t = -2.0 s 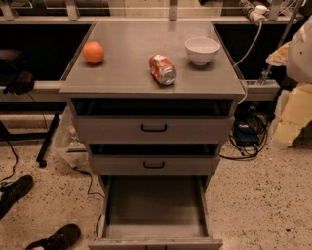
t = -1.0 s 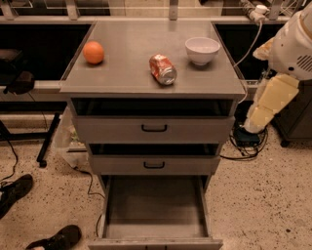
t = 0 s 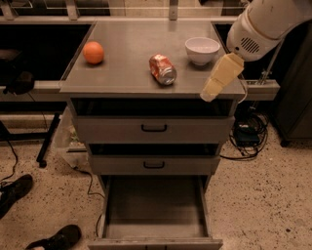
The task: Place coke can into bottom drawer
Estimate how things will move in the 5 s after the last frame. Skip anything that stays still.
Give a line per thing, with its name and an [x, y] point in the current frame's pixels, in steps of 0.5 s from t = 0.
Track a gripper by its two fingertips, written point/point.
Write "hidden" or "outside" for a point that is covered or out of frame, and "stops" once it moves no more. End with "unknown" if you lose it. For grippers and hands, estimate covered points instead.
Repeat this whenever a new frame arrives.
robot gripper with yellow fingers: [206, 98]/[207, 89] [189, 91]/[191, 83] [159, 78]/[163, 71] [142, 73]/[143, 66] [134, 73]/[134, 66] [135, 73]/[136, 66] [137, 74]/[138, 67] [138, 75]/[139, 69] [140, 76]/[142, 70] [142, 76]/[147, 69] [145, 76]/[152, 69]

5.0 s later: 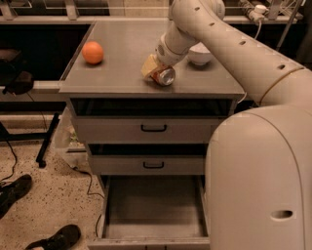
red coke can: [161, 70] [165, 73] [169, 76] [164, 92] [158, 108] [154, 120] [153, 121] [152, 148] [150, 172] [146, 179] [146, 181]
robot gripper with yellow fingers: [145, 76]/[152, 69] [150, 77]/[156, 71] [156, 79]/[161, 72] [149, 96]/[155, 90] [143, 114]/[149, 107] [139, 126]/[144, 119] [138, 127]/[143, 121] [139, 153]/[144, 146] [138, 176]/[142, 168] [135, 182]/[139, 175] [135, 183]/[139, 176]

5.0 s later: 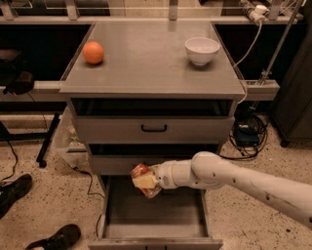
red coke can: [146, 181] [145, 179] [140, 184] [133, 187] [128, 191] [128, 199] [128, 208] [125, 216] [123, 222] [123, 224] [121, 225]
robot gripper with yellow fingers: [135, 183]/[139, 176] [134, 181]/[139, 174] [131, 184]/[135, 178] [125, 188]/[128, 182] [120, 192]/[124, 187] [120, 200]/[124, 194] [120, 209]/[124, 204] [117, 217]/[121, 211] [115, 222]/[119, 217] [115, 225]/[119, 218] [111, 229]/[115, 217]

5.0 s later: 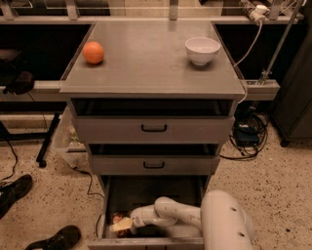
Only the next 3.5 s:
robot gripper with yellow fingers: [111, 229]/[115, 217] [117, 227]/[120, 216] [123, 225]/[125, 215] [136, 218]/[138, 211] [150, 214]/[152, 208] [161, 217]/[163, 210] [169, 221]/[171, 214] [182, 223]/[184, 216]

